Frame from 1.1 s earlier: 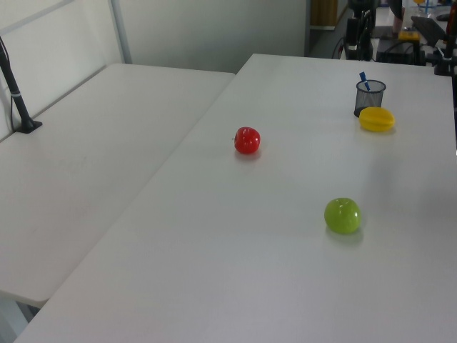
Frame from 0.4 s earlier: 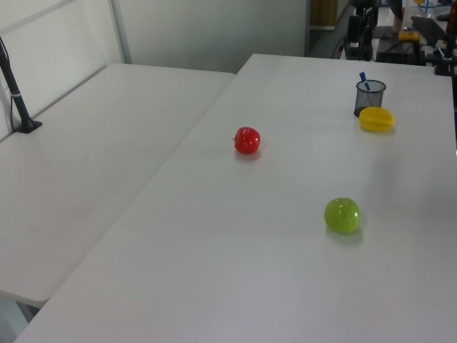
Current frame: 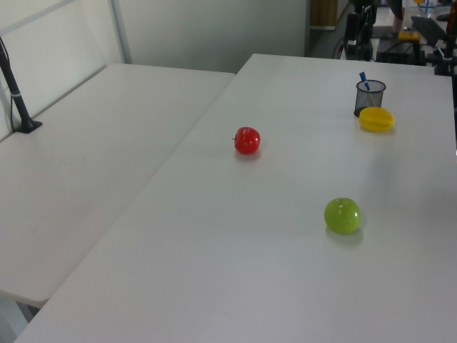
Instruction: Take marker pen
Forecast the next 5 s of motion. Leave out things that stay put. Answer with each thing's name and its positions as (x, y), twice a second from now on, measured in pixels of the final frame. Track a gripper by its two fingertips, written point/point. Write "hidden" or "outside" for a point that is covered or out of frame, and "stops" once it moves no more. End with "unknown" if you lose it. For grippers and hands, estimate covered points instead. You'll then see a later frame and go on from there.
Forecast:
blue and white marker pen: (369, 92) (369, 92) (369, 92) (369, 92) (369, 92) (369, 92) (369, 92) (368, 92) (365, 82) (361, 63) (360, 61)
gripper: (363, 42)/(351, 52) (366, 28)/(350, 37) (364, 40)/(348, 49) (369, 49)/(353, 58) (369, 57)/(353, 66) (366, 67)/(354, 73) (363, 73)/(355, 76) (361, 75)/(358, 77) (359, 68)/(355, 69) (353, 40)/(349, 41) (352, 38)/(349, 40)

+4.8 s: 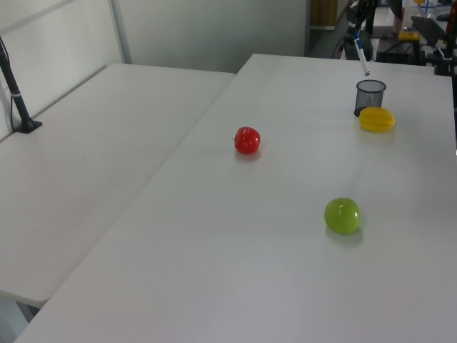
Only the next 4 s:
blue and white marker pen: (361, 54) (357, 73) (352, 95) (353, 123) (359, 150) (362, 164) (361, 168) stops
gripper: (354, 32)/(351, 33) (344, 53)/(341, 55) (335, 74)/(333, 75) (332, 106)/(331, 109) (336, 137)/(334, 140) (339, 150)/(337, 154) (341, 149)/(336, 161) (338, 116)/(328, 132) (352, 73)/(338, 85)

